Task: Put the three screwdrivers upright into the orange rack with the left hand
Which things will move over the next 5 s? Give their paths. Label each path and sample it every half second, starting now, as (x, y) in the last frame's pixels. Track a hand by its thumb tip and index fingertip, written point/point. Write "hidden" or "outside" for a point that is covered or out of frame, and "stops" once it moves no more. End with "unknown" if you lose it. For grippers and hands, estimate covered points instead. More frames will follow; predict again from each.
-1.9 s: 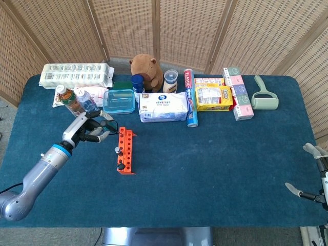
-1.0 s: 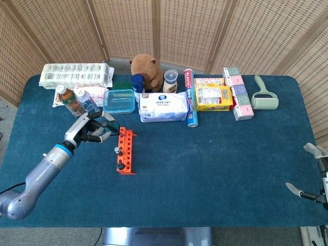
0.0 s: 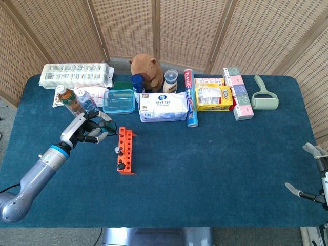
large green and black screwdriver: (109, 129) (108, 129) (111, 129) (113, 131) (113, 131) (113, 132) (113, 132) (114, 132) (121, 131) (120, 131) (118, 132)
silver-capped screwdriver: (119, 152) (119, 152) (119, 152) (119, 152) (118, 152) (117, 152) (115, 152) (111, 153) (119, 152) stops
small green and black screwdriver: (121, 166) (121, 166) (121, 166) (121, 166) (120, 166) (119, 166) (116, 166) (110, 167) (120, 167) stops
left hand: (108, 132)/(111, 121) (107, 132)/(111, 121) (110, 133)/(114, 121) (112, 134)/(116, 123) (112, 134)/(116, 124) (112, 135)/(116, 125) (112, 135)/(115, 125) (112, 136)/(115, 125) (120, 134)/(123, 123) (119, 134)/(122, 123) (117, 135)/(120, 125)

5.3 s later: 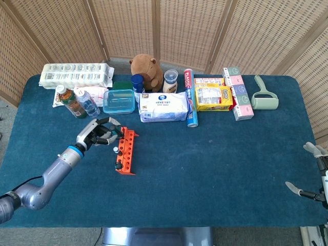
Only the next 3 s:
left hand: (117, 135)/(120, 126) (118, 137)/(120, 127) (118, 138)/(121, 125) (117, 140)/(119, 120) (105, 142)/(106, 113) (71, 154)/(71, 115) (43, 164)/(41, 125)

